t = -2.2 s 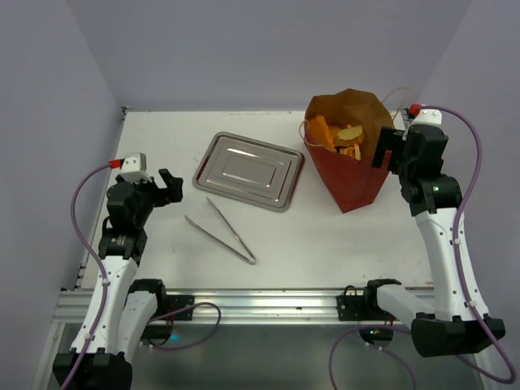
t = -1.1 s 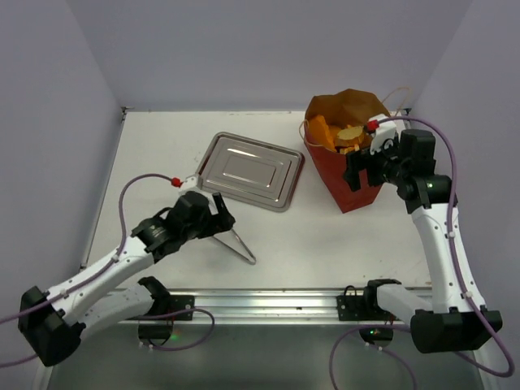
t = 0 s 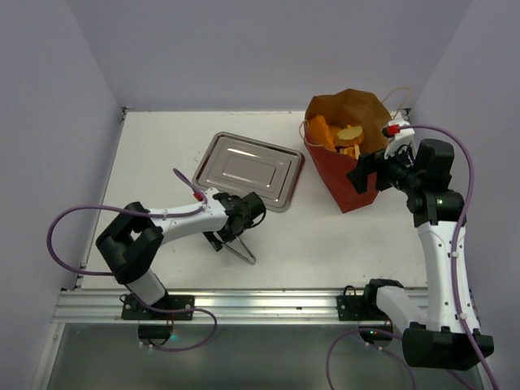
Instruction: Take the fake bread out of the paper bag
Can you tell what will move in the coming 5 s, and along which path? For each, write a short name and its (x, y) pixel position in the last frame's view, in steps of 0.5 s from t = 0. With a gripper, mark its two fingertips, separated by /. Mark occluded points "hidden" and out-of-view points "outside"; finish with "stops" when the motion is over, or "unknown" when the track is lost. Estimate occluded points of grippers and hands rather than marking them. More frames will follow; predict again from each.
metal tongs: (224, 233) (223, 236) (221, 236) (234, 220) (249, 206) (251, 209) (248, 210) (247, 210) (247, 211) (251, 207) (262, 200)
long braided bread: (322, 135) (322, 135) (322, 135) (322, 135) (322, 135) (322, 135) (322, 135) (322, 135) (320, 137) (322, 148) (327, 161)
triangular sandwich: (350, 153) (350, 153) (350, 153) (350, 153) (350, 153) (350, 153) (350, 153) (350, 153) (350, 154) (356, 160) (362, 168)
robot's left gripper: (219, 243)/(239, 226) (218, 242)/(229, 235) (218, 236)/(222, 234) (235, 214)/(242, 214) (246, 208)/(257, 210) (247, 212)/(258, 214) (244, 213)/(254, 216) (244, 213)/(254, 216) (242, 216)/(252, 218) (248, 208)/(257, 213) (261, 208)/(268, 212)
robot's right gripper: (348, 174)/(374, 164) (350, 173)/(378, 164) (357, 163)/(386, 154) (359, 149)/(389, 141) (361, 141)/(391, 137) (373, 135)/(403, 136) (382, 133)/(405, 132) (382, 137)/(394, 137) (387, 138)/(387, 138) (395, 130)/(395, 130) (391, 141)/(391, 141)

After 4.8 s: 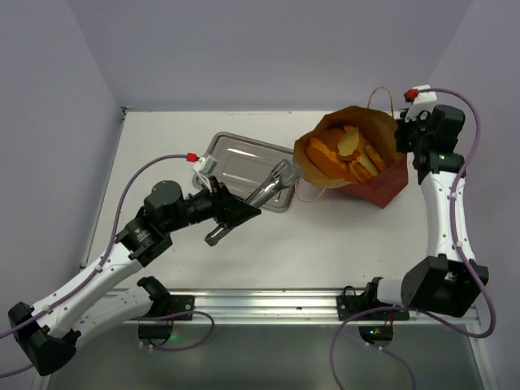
red paper bag: (355, 155) (348, 158) (348, 161) (347, 163) (346, 163) (344, 163) (344, 163) (346, 165) (345, 165) (344, 165) (341, 165)
metal tongs: (255, 201) (278, 197) (307, 181) (308, 173) (311, 169) (317, 169) (320, 169) (320, 172) (313, 176) (299, 185) (283, 185)
round bread slice: (349, 144) (346, 148) (344, 146) (342, 147) (342, 146) (342, 145) (341, 146) (339, 148) (334, 151) (329, 158) (320, 152)
long braided bread: (328, 160) (324, 162) (326, 165) (327, 168) (327, 169) (327, 169) (326, 169) (325, 170) (323, 169) (320, 167) (319, 166)
triangular sandwich: (364, 167) (358, 171) (355, 174) stops
round orange bun: (333, 141) (332, 143) (331, 144) (330, 145) (330, 145) (330, 145) (330, 145) hidden hidden (329, 150) (328, 151)
robot's left gripper: (253, 204)/(260, 209) (275, 204)/(282, 207) (303, 184)/(314, 188) (301, 172)/(313, 177) (305, 167)/(317, 173) (312, 168)/(324, 174) (316, 169)/(328, 175) (317, 173)/(323, 176) (312, 177)/(316, 180) (300, 186)/(305, 189) (289, 189)/(293, 192)
robot's right gripper: (397, 133)/(397, 133) (382, 150)/(382, 150) (374, 154)/(374, 154) (371, 156)/(371, 156) stops

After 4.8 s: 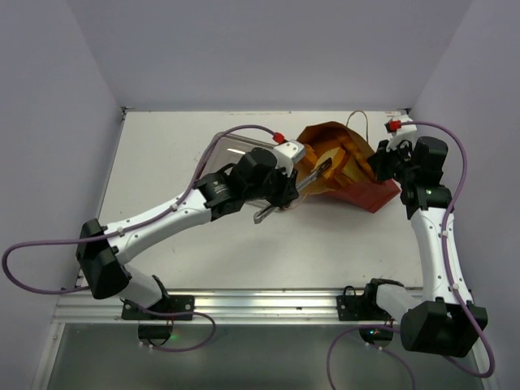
red paper bag: (342, 165) (337, 165) (337, 165) (337, 165) (337, 165) (337, 165) (336, 165) (334, 168) (331, 174) (328, 179) (328, 181)
metal tongs: (293, 190) (260, 174) (235, 170) (220, 173) (219, 173) (221, 170) (234, 173) (248, 186) (259, 192) (270, 198) (271, 212)
round bread slice: (331, 162) (294, 131) (253, 135) hidden hidden (226, 154) stops
long braided bread: (319, 166) (319, 165) (319, 164) (319, 163) (320, 163) (319, 163) (319, 163) (317, 164) (316, 171) (315, 179) (314, 180)
triangular sandwich: (352, 172) (351, 171) (350, 170) (350, 170) (350, 169) (350, 170) (349, 169) (347, 172) (346, 184) (344, 197) (344, 199)
round orange bun: (328, 150) (327, 151) (327, 149) (327, 149) (328, 148) (328, 149) (327, 149) (326, 152) (323, 159) (320, 166) (320, 168)
robot's left gripper: (294, 192)/(298, 194) (260, 176)/(265, 179) (226, 167)/(231, 169) (219, 171)/(223, 172) (217, 170)/(223, 172) (220, 169)/(228, 171) (229, 161)/(237, 163) (252, 191)/(257, 192) (269, 203)/(274, 202) (273, 201)/(279, 199) (272, 217)/(279, 213)
robot's right gripper: (368, 159)/(368, 159) (369, 159)/(369, 159) (368, 161)/(368, 161) (368, 161)/(368, 161) (367, 162)/(367, 162) (367, 162)/(367, 162) (367, 162)/(367, 162) (364, 167)/(364, 167) (357, 173)/(357, 173) (351, 181)/(352, 180) (350, 183)/(351, 182)

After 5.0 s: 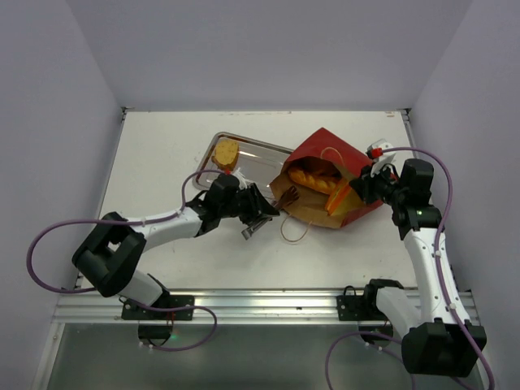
red paper bag: (328, 181) (327, 181) (327, 181) (327, 181) (327, 182) (328, 182) (328, 180) (325, 178) (323, 174) (324, 171) (327, 167)
metal tongs: (271, 212) (280, 208) (285, 207) (290, 204) (292, 202) (293, 202) (293, 202) (286, 204) (286, 202) (287, 198) (289, 189)
long braided bread: (314, 180) (314, 180) (314, 180) (314, 178) (314, 179) (315, 179) (315, 178) (311, 179) (310, 176) (312, 172) (318, 161)
triangular sandwich: (344, 199) (344, 199) (344, 199) (344, 199) (344, 200) (344, 201) (344, 200) (342, 195) (340, 191) (340, 186) (344, 184)
round orange bun: (320, 168) (320, 168) (320, 168) (320, 168) (320, 169) (320, 169) (320, 168) (318, 166) (316, 161) (316, 155) (323, 151)
robot's left gripper: (272, 217)/(279, 213) (281, 214)/(287, 208) (286, 214)/(292, 207) (291, 211)/(297, 203) (293, 210)/(299, 202) (294, 212)/(299, 203) (295, 206)/(298, 203) (291, 206)/(291, 205) (290, 204)/(290, 204) (292, 201)/(293, 201) (297, 190)/(297, 190)
robot's right gripper: (350, 183)/(351, 182) (350, 183)/(351, 182) (349, 184)/(350, 183) (349, 184)/(350, 183) (349, 184)/(350, 184) (349, 184)/(350, 184) (349, 184)/(350, 184) (351, 182)/(351, 181) (346, 178)/(346, 178) (351, 172)/(351, 172) (355, 171)/(355, 171)

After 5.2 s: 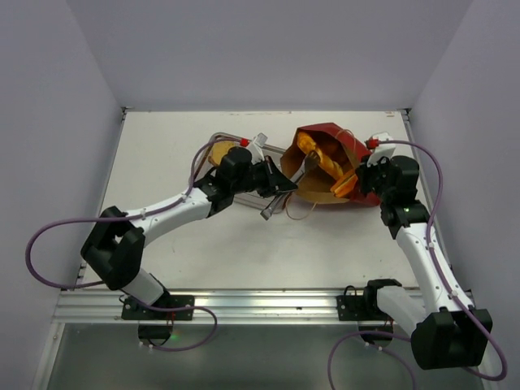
red paper bag: (328, 166) (333, 164) (336, 166) (339, 173) stops
metal tongs: (290, 185) (286, 175) (272, 176) (238, 172) (225, 173) (231, 179) (229, 179) (230, 177) (226, 180) (219, 180) (222, 183)
long braided bread: (320, 156) (324, 142) (311, 137) (273, 120) (247, 130) (259, 145) (265, 152) (268, 152) (267, 156) (263, 157) (260, 158)
triangular sandwich: (345, 184) (350, 184) (354, 185) (364, 193) (367, 193) stops
round orange bun: (325, 150) (328, 154) (330, 154) (332, 155) stops
robot's left gripper: (297, 187)/(297, 187) (291, 178)/(291, 178) (276, 178)/(276, 178) (242, 173)/(243, 173) (227, 174)/(227, 174) (235, 178)/(235, 178) (235, 181)/(235, 181) (234, 182)/(235, 181) (228, 184)/(233, 183) (220, 183)/(227, 182) (217, 185)/(226, 183)
robot's right gripper: (357, 170)/(357, 170) (363, 167)/(363, 167) (366, 167)/(366, 167) stops

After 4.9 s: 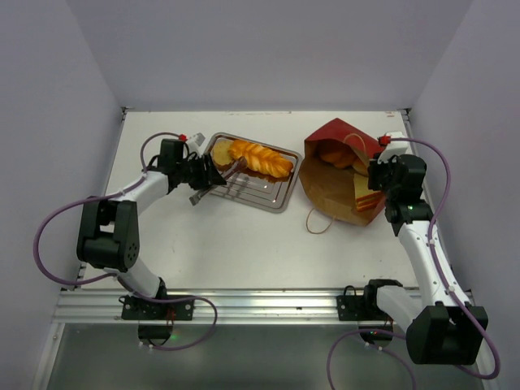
metal tongs: (219, 180) (237, 195) (256, 207) (285, 205) (314, 204) (326, 204) (327, 207) (324, 206) (315, 201) (303, 205) (286, 216)
triangular sandwich: (368, 193) (367, 193) (366, 193) (366, 193) (365, 193) (365, 193) (365, 193) (362, 191) (355, 188) (349, 192) (336, 202)
robot's left gripper: (217, 185)/(226, 183) (218, 182)/(226, 181) (258, 214)/(263, 217) (304, 223)/(310, 224) (323, 209)/(330, 207) (326, 209)/(333, 208) (327, 212)/(334, 211) (330, 209)/(330, 209) (321, 199)/(321, 199) (307, 209)/(307, 209) (285, 224)/(286, 224)

